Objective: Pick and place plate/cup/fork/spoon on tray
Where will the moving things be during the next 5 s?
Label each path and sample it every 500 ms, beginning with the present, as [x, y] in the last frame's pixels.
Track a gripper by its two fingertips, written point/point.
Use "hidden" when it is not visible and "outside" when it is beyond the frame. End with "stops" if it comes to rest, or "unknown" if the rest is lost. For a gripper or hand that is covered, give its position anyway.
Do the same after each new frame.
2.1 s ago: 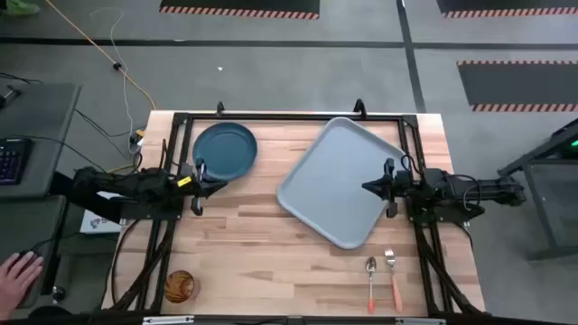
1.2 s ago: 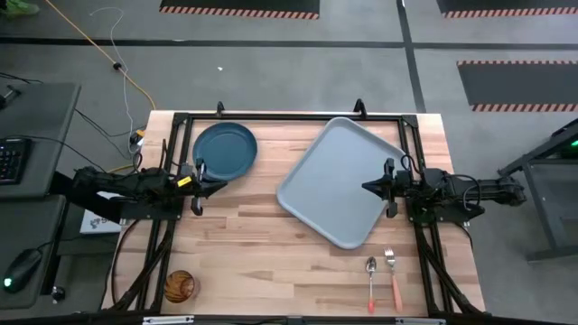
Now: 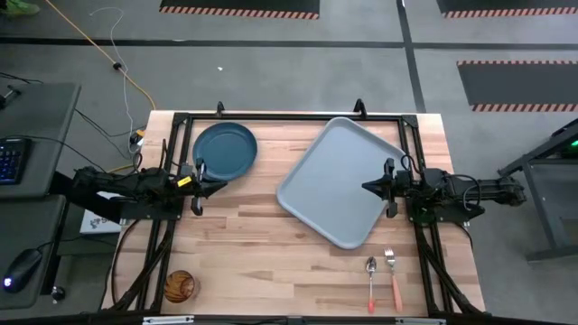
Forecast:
robot's left gripper: [228, 183]/[228, 183] [228, 183]/[228, 183] [228, 183]/[228, 183] [228, 183]/[228, 183] [228, 183]/[228, 183] [228, 183]/[228, 183] [224, 175]/[224, 175] [232, 160]/[238, 168] [232, 170]/[240, 179] [230, 171]/[236, 179] [246, 166]/[247, 167]

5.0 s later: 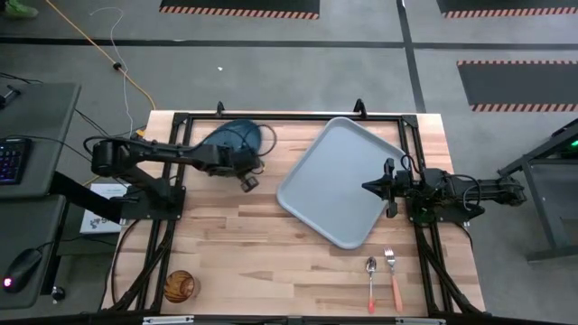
dark teal plate: [231, 146] [291, 154] [334, 174] [345, 175] [341, 172] stops
robot's left gripper: [246, 166]/[247, 167] [300, 180]/[300, 180] [323, 204]/[323, 204] [332, 197]/[332, 197] [335, 200]/[334, 201] [340, 202]/[337, 210] [345, 202]/[341, 210] [316, 200]/[314, 210] [241, 243]/[237, 254] [206, 274]/[200, 285] [193, 274]/[187, 285]

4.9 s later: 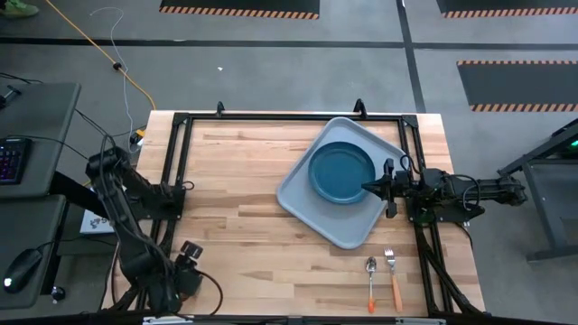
amber glass cup: hidden hidden hidden [209, 264] [260, 212] [294, 188] [296, 190] [299, 190] stops
robot's left gripper: [193, 274]/[187, 285] [193, 270]/[187, 280] [193, 270]/[187, 280] [202, 254]/[202, 255] [280, 185]/[280, 185] [292, 179]/[292, 179] [296, 181]/[296, 181] [296, 178]/[296, 182] [297, 175]/[298, 185] [297, 162]/[298, 173] [300, 158]/[302, 170]

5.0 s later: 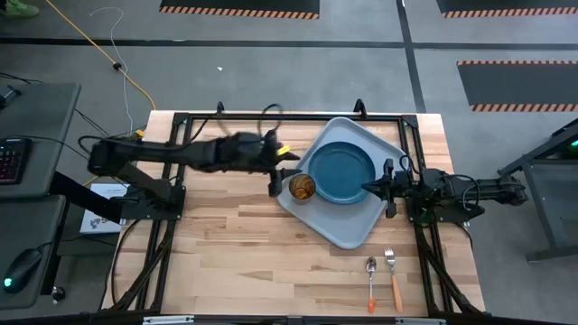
fork with orange handle: [394, 280] [394, 280] [394, 280] [394, 280] [394, 280] [394, 280] hidden hidden hidden hidden [288, 173]
robot's left gripper: [300, 158]/[302, 170] [283, 167]/[284, 179] [283, 174]/[284, 186] [283, 175]/[284, 186] [284, 177]/[284, 188] [283, 177]/[284, 188] [283, 176]/[284, 187] [283, 172]/[284, 182] [283, 166]/[284, 177] [286, 179]/[284, 192] [288, 173]/[286, 190]
robot's right gripper: [361, 186]/[361, 186] [361, 186]/[361, 186] [370, 172]/[370, 172] [358, 189]/[357, 185] [386, 264]/[391, 261] [393, 272]/[400, 269] [387, 271]/[395, 270] [391, 267]/[392, 266] [357, 237]/[357, 237] [306, 186]/[306, 186] [283, 169]/[283, 169]

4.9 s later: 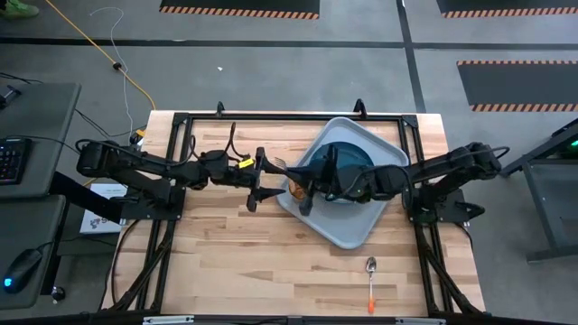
fork with orange handle: [288, 174] [286, 170] [284, 165] [283, 161] [283, 172] [284, 174] [289, 173] [313, 168] [337, 164] [359, 158] [376, 150]
robot's left gripper: [288, 174]/[286, 191] [296, 173]/[295, 185] [296, 172]/[296, 174] [288, 166]/[289, 168] [280, 182]/[280, 184] [279, 182]/[279, 184] [279, 182]/[279, 184] [281, 175]/[282, 181] [285, 182]/[284, 192] [288, 181]/[286, 191] [286, 164]/[288, 174]
robot's right gripper: [285, 170]/[285, 170] [281, 163]/[281, 163] [282, 162]/[282, 162] [302, 161]/[306, 154] [305, 170]/[310, 158] [299, 172]/[303, 160] [294, 170]/[298, 161] [305, 161]/[305, 161] [349, 143]/[349, 143] [367, 139]/[367, 139] [379, 133]/[379, 133]

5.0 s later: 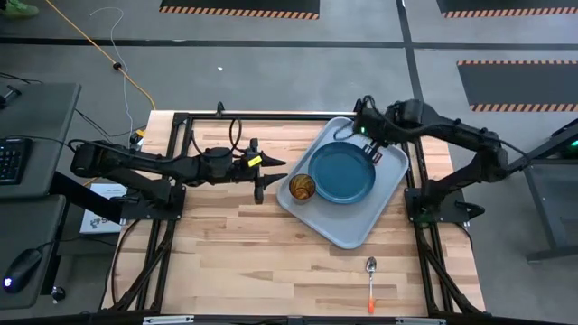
robot's left gripper: [286, 164]/[288, 174] [286, 186]/[286, 196] [285, 205]/[282, 216] [282, 214]/[279, 225] [282, 210]/[280, 220] [282, 209]/[280, 219] [282, 209]/[280, 219] [282, 192]/[283, 202] [282, 177]/[283, 187] [275, 172]/[275, 181] [265, 179]/[263, 189]
robot's right gripper: [379, 133]/[379, 133] [382, 138]/[382, 138] [367, 138]/[367, 138] [356, 139]/[356, 139] [350, 136]/[350, 136] [349, 136]/[349, 134] [352, 132]/[353, 128] [340, 136]/[340, 133] [338, 193]/[338, 188] [359, 241]/[362, 237] [370, 280]/[374, 278]

